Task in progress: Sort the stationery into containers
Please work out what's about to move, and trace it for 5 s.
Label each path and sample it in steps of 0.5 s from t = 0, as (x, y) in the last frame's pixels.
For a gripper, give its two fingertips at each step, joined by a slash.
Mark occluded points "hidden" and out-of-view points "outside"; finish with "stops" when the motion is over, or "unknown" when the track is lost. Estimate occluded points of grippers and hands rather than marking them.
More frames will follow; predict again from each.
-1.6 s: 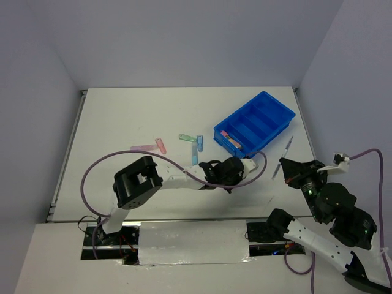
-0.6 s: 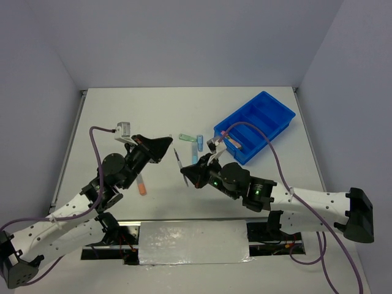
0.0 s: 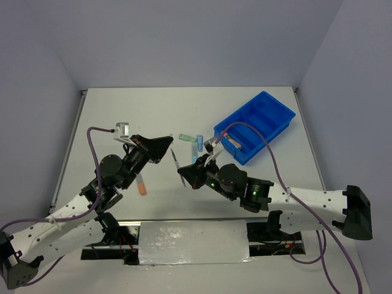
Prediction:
blue and white pen: (178, 168) (179, 167) (179, 166) (178, 163) (174, 161) (172, 157) (170, 154) (171, 157) (172, 159) (172, 158) (169, 151)
clear pen cap: (171, 138) (172, 139) (172, 140) (172, 142) (169, 141) (166, 138) (164, 134) (168, 139) (167, 141) hidden hidden
robot's left gripper: (170, 137)/(171, 137) (170, 138)/(171, 138) (171, 139)/(171, 139) (171, 140)/(171, 140) (168, 140)/(168, 140) (164, 138)/(164, 138) (168, 137)/(168, 137) (172, 143)/(172, 143) (169, 136)/(179, 144) (171, 136)/(173, 137) (167, 130)/(168, 130)
robot's right gripper: (179, 169)/(179, 169) (180, 167)/(180, 167) (180, 167)/(180, 167) (178, 164)/(178, 164) (175, 161)/(175, 161) (170, 157)/(170, 157) (170, 153)/(170, 153) (166, 156)/(166, 156) (166, 158)/(167, 158) (167, 159)/(167, 159) (164, 149)/(164, 149)

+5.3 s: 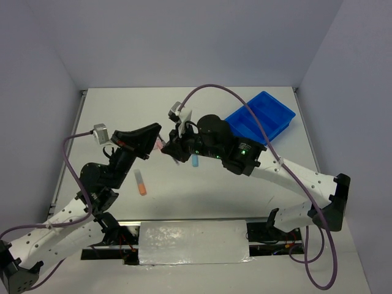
blue and white pen: (167, 148) (206, 133) hidden hidden hidden hidden (248, 132) stops
clear pen cap: hidden (198, 121) hidden hidden hidden hidden (238, 127) stops
blue highlighter: (195, 154) (195, 154) (195, 154) (195, 154) (195, 154) (195, 154) (195, 154) (194, 154) (184, 159) hidden (263, 115)
robot's left gripper: (162, 127)/(163, 128) (116, 127)/(134, 118) (103, 150)/(126, 144) (109, 152)/(133, 150) (110, 152)/(134, 150) (99, 153)/(123, 147) (99, 153)/(123, 146) (102, 153)/(126, 147) (103, 151)/(127, 145) (102, 151)/(125, 145) (106, 151)/(129, 147)
robot's right gripper: (162, 147)/(162, 146) (199, 135)/(200, 135) (240, 118)/(240, 117) (244, 125)/(244, 124) (243, 130)/(249, 124) (190, 119)/(209, 111) (185, 155)/(199, 153) (186, 156)/(198, 155) (184, 160)/(187, 159) (224, 107)/(228, 104) (266, 111)/(269, 109)

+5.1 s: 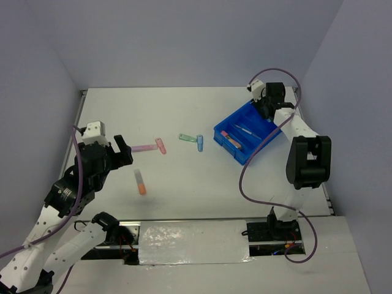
blue highlighter: (263, 115) (258, 123) (255, 122) (255, 122) (255, 122) (255, 122) (255, 122) (255, 122) (255, 122) (255, 122) hidden
pink highlighter: (144, 148) (144, 148) (144, 148) (144, 148) (144, 148) (144, 149) (145, 134) (199, 117) (259, 112) (263, 122) hidden
robot's left gripper: (106, 151)/(129, 147) (109, 151)/(131, 148) (95, 153)/(118, 145) (83, 156)/(105, 144) (87, 154)/(110, 143) (91, 152)/(113, 143) (92, 152)/(114, 142) (94, 151)/(116, 142) (100, 150)/(122, 142) (102, 151)/(124, 143) (121, 167)/(139, 159)
robot's right gripper: (262, 113)/(265, 111) (257, 117)/(265, 113) (195, 111)/(214, 99) (137, 156)/(148, 143) (142, 152)/(147, 137) (148, 154)/(150, 149) (141, 158)/(142, 156) (225, 100)/(228, 98) (261, 114)/(264, 112) (254, 118)/(268, 112) (226, 107)/(245, 98)

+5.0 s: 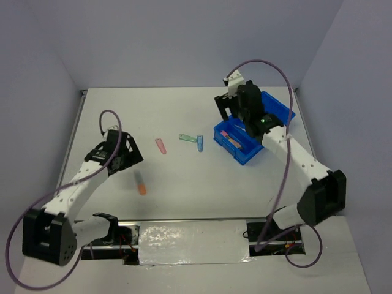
orange highlighter: (140, 182) (140, 182) (143, 181) (159, 155) (155, 157) (156, 156) (157, 154) hidden (259, 115) (257, 117) (255, 119)
robot's left gripper: (121, 167)/(139, 159) (133, 181)/(145, 176) (140, 177)/(143, 176) (158, 150)/(162, 148) (153, 153)/(158, 152) (154, 153)/(158, 151) (153, 150)/(158, 148) (122, 137)/(143, 128) (119, 155)/(142, 150) (121, 153)/(144, 149) (138, 144)/(158, 138)
robot's right gripper: (226, 107)/(245, 98) (215, 128)/(236, 121) (195, 146)/(210, 139) (171, 165)/(183, 159) (160, 166)/(169, 161) (157, 163)/(166, 158) (155, 160)/(155, 160) (230, 124)/(232, 123) (260, 113)/(262, 111) (256, 120)/(264, 115) (235, 108)/(254, 99)

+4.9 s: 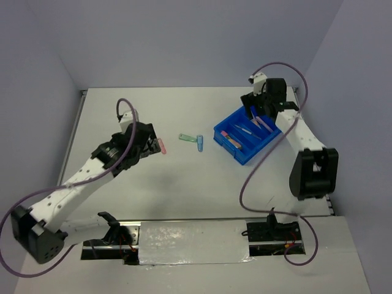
pink correction tape: (160, 146) (160, 146) (160, 146) (163, 152) (181, 146) hidden hidden (251, 113) hidden (270, 114) hidden
robot's left gripper: (133, 150)/(155, 144) (150, 137)/(167, 131) (154, 147)/(164, 143) (153, 153)/(158, 151) (179, 145)/(184, 142) (181, 144)/(185, 142) (174, 147)/(191, 138) (138, 132)/(155, 122) (139, 153)/(158, 154) (136, 155)/(156, 157) (116, 153)/(137, 149)
robot's right gripper: (247, 112)/(264, 104) (208, 131)/(226, 124) (212, 141)/(230, 135) (197, 155)/(210, 149) (180, 155)/(189, 152) (178, 149)/(186, 148) (183, 148)/(184, 148) (260, 112)/(262, 112) (273, 107)/(274, 107) (269, 110)/(278, 110) (214, 103)/(228, 98)

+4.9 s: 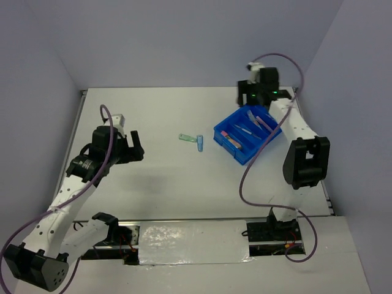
green correction tape: (187, 138) (187, 138) (186, 139) (195, 124) hidden (268, 108) (268, 111) stops
blue correction tape: (200, 143) (200, 143) (200, 143) (200, 143) (200, 143) (200, 143) (200, 143) (200, 143) (200, 143) (196, 145) (193, 137)
robot's left gripper: (121, 153)/(142, 150) (113, 154)/(134, 149) (113, 154)/(135, 150) (113, 154)/(135, 150) (113, 154)/(135, 150) (115, 155)/(136, 151) (115, 155)/(136, 151) (110, 154)/(131, 149) stops
robot's right gripper: (236, 102)/(250, 99) (176, 133)/(185, 122) (184, 143)/(190, 133) (177, 146)/(178, 144) (248, 77)/(251, 75) (270, 102)/(274, 100) (260, 103)/(270, 99) (176, 128)/(191, 121) (190, 140)/(205, 137) (195, 142)/(199, 142) (180, 140)/(182, 138)

